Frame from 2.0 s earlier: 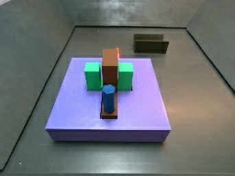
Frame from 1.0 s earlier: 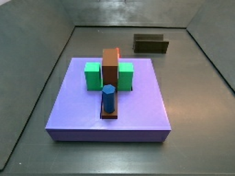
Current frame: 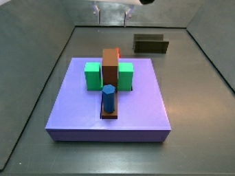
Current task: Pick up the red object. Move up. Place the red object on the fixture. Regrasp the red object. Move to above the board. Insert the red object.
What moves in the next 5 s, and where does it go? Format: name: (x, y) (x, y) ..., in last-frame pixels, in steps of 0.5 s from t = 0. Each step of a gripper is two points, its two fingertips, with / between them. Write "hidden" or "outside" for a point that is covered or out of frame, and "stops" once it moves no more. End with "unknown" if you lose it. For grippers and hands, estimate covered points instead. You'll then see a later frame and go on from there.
gripper: (124, 25)/(99, 23) (124, 34)/(100, 32) (123, 38)/(99, 36) (123, 43)/(99, 41) (127, 53)/(102, 51) (131, 60)/(106, 59) (130, 64)/(106, 63) (129, 65)/(105, 64) (123, 64)/(112, 64) stops

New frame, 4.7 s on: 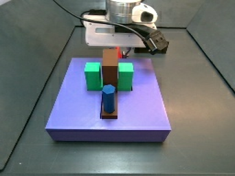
red peg: (118, 55) (119, 54) (121, 48) (123, 42) (130, 38) (136, 34) (142, 31) (144, 31) (146, 32) (151, 30) (151, 33)
gripper: (124, 63)/(113, 63) (125, 63)/(115, 63) (126, 52)/(115, 51) (130, 47)/(118, 47) (136, 42)/(124, 42) (143, 35)/(131, 35) (150, 30)/(138, 31) (150, 30)/(138, 31) (153, 32)/(142, 33) (156, 30)/(145, 32) (156, 34)/(146, 36)

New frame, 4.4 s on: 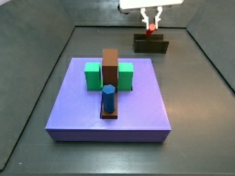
red peg: (151, 30) (151, 32) (151, 35) (152, 37) stops
gripper: (157, 29)/(146, 30) (156, 33)/(146, 35) (157, 37)/(146, 38) (163, 36)/(140, 39) (164, 19)/(138, 23) (169, 12)/(143, 16) (171, 13)/(145, 16) (172, 16)/(145, 17) (169, 15)/(143, 18) (172, 27)/(147, 30) (167, 32)/(143, 35)

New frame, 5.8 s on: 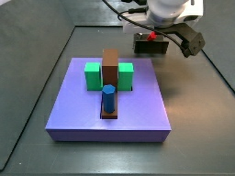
red peg: (152, 37) (152, 37) (152, 37) (151, 37) (149, 37) (150, 27) hidden hidden hidden hidden hidden
gripper: (164, 35)/(140, 38) (163, 37)/(140, 38) (157, 38)/(147, 38) (157, 38)/(146, 38) (154, 38)/(144, 38) (155, 34)/(144, 34) outside outside outside outside outside

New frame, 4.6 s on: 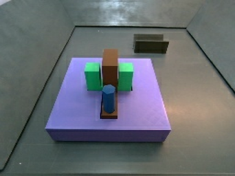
red peg: hidden hidden (112, 11) (117, 28) (113, 42) (110, 43) (112, 42) (113, 44) (113, 48) (113, 53) (112, 58)
gripper: outside outside outside (126, 22)/(108, 21) (121, 35)/(105, 35) (117, 37)/(102, 36) (120, 36)/(104, 35) (121, 37)/(105, 36) (121, 42)/(105, 41) (121, 50)/(106, 49) (120, 51)/(105, 51)

